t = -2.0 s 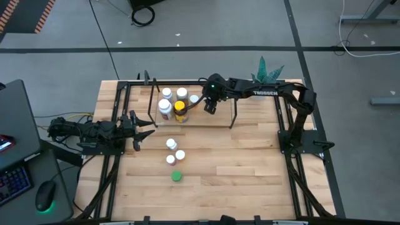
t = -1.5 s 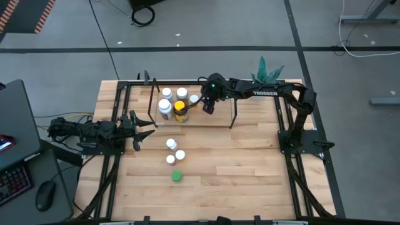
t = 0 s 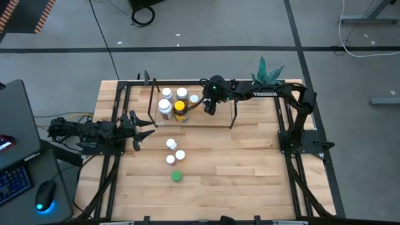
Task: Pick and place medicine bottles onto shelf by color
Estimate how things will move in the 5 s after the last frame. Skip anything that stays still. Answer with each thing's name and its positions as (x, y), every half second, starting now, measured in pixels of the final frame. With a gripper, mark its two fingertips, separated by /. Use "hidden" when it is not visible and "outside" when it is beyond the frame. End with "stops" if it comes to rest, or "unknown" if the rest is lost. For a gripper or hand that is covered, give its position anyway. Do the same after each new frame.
robot's right gripper: (203, 103)/(206, 95) (203, 98)/(208, 88) (194, 114)/(195, 103) (190, 131)/(189, 118) (178, 151)/(176, 138) (167, 155)/(164, 143) (172, 154)/(169, 142) (177, 155)/(174, 144) (182, 161)/(177, 148) stops

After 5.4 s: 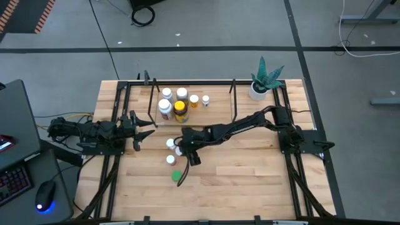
orange bottle with white cap: (181, 153) (187, 135) (194, 121) (196, 114) stops
robot's right gripper: (181, 155)/(179, 146) (188, 136)/(188, 127) (198, 122)/(200, 113) (194, 117)/(197, 109) (193, 116)/(196, 107) (193, 115)/(196, 105) (194, 122)/(196, 110) (190, 136)/(190, 124) (190, 132)/(189, 121) (189, 137)/(188, 125) (178, 152)/(176, 140)

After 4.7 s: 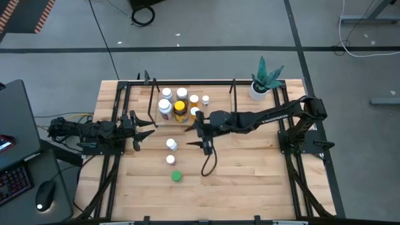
white bottle with blue label: (172, 145) (172, 145) (172, 145) (172, 145) (172, 145) (172, 144) (176, 138) (188, 128) (199, 118) (206, 112) (207, 112)
robot's right gripper: (186, 144)/(184, 132) (170, 154)/(168, 142) (165, 151)/(163, 140) (169, 148)/(167, 135) (170, 149)/(169, 137) (170, 147)/(169, 139) (175, 142)/(174, 133) (191, 132)/(191, 124) (202, 117)/(205, 109) (203, 113)/(207, 106) (203, 113)/(208, 105)

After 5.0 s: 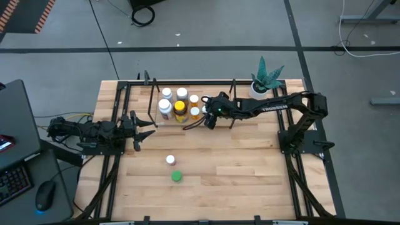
pink bottle with white cap: (171, 161) (171, 161) (171, 161) (171, 161) (171, 161) (171, 161) (174, 154) (179, 142) (191, 124) (208, 102) hidden
robot's right gripper: (203, 113)/(208, 105) (200, 114)/(205, 104) (189, 132)/(192, 119) (170, 152)/(170, 140) (166, 165)/(164, 153) (169, 168)/(166, 155) (171, 162)/(169, 153) (173, 151)/(172, 142) (191, 129)/(192, 120) (206, 101)/(211, 94) (213, 91)/(218, 85)

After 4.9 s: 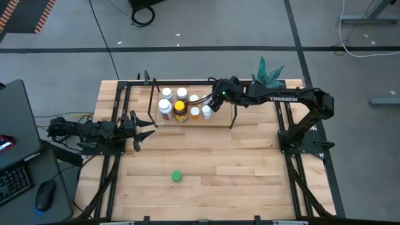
robot's right gripper: (212, 94)/(218, 88) (211, 94)/(216, 88) (212, 97)/(218, 92) (213, 98)/(218, 93) (214, 102)/(216, 95) (214, 102)/(216, 95) (215, 103)/(217, 96) (216, 101)/(218, 94) (216, 102)/(218, 94) (195, 119)/(196, 109) (181, 156)/(179, 146)

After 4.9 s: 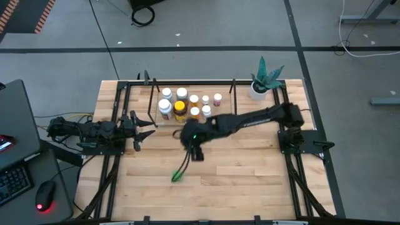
robot's right gripper: (185, 149)/(184, 139) (174, 180)/(170, 170) (175, 188)/(169, 176) (176, 183)/(171, 170) (178, 179)/(175, 169) (181, 169)/(179, 158) (194, 149)/(193, 138) (208, 138)/(210, 128) (214, 123)/(218, 114) (216, 122)/(220, 113) (216, 121)/(221, 111)

